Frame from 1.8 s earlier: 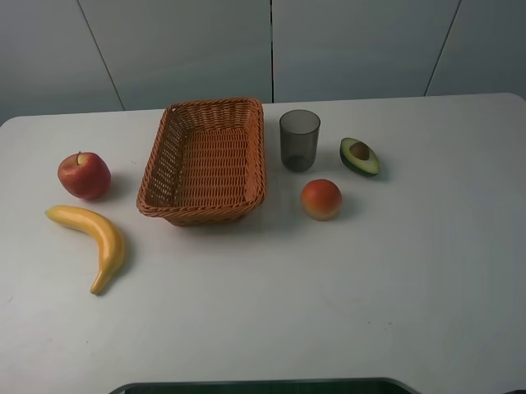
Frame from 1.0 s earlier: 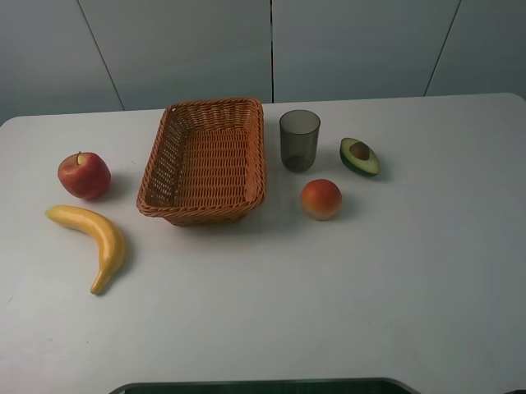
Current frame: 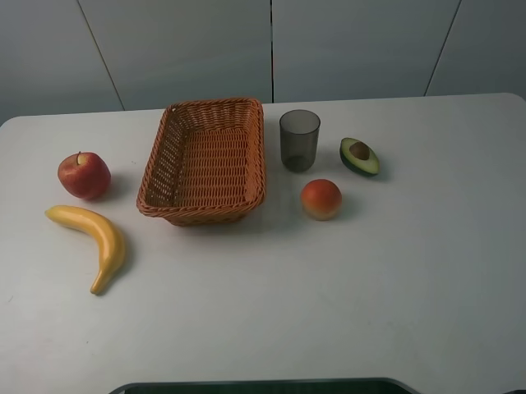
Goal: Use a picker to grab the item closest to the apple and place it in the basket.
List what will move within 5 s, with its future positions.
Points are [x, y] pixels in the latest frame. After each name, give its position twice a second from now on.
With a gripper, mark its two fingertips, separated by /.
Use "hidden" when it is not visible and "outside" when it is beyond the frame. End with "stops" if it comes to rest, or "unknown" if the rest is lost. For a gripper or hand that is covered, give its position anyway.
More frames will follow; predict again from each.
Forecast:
yellow banana: [98, 237] [98, 237] [98, 237] [98, 237] [98, 237] [98, 237] [97, 238] [96, 240] [94, 243] [92, 246] [88, 251]
black robot gripper: outside outside outside [72, 208]/[9, 231] [94, 214]/[39, 243] [104, 211]/[55, 245] [107, 215]/[63, 248] [112, 226]/[74, 255] [115, 236]/[84, 261] [113, 240]/[85, 259] [110, 246]/[81, 263]

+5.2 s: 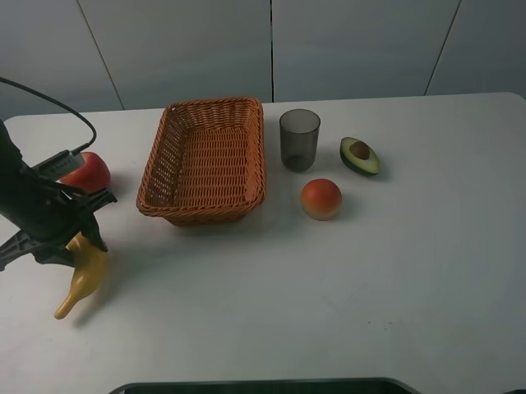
yellow banana: [83, 256] [60, 231] [61, 190] [110, 124] [170, 99] [192, 122] [219, 144] [226, 150] stops
black robot gripper: [107, 251]/[76, 267] [88, 223]/[49, 239] [90, 184]/[48, 200] [136, 125]/[96, 138] [194, 106]/[157, 115] [214, 125]/[182, 134] [226, 129]/[186, 144] [223, 115]/[177, 130] [165, 108]/[114, 114] [52, 74]/[0, 82] outside

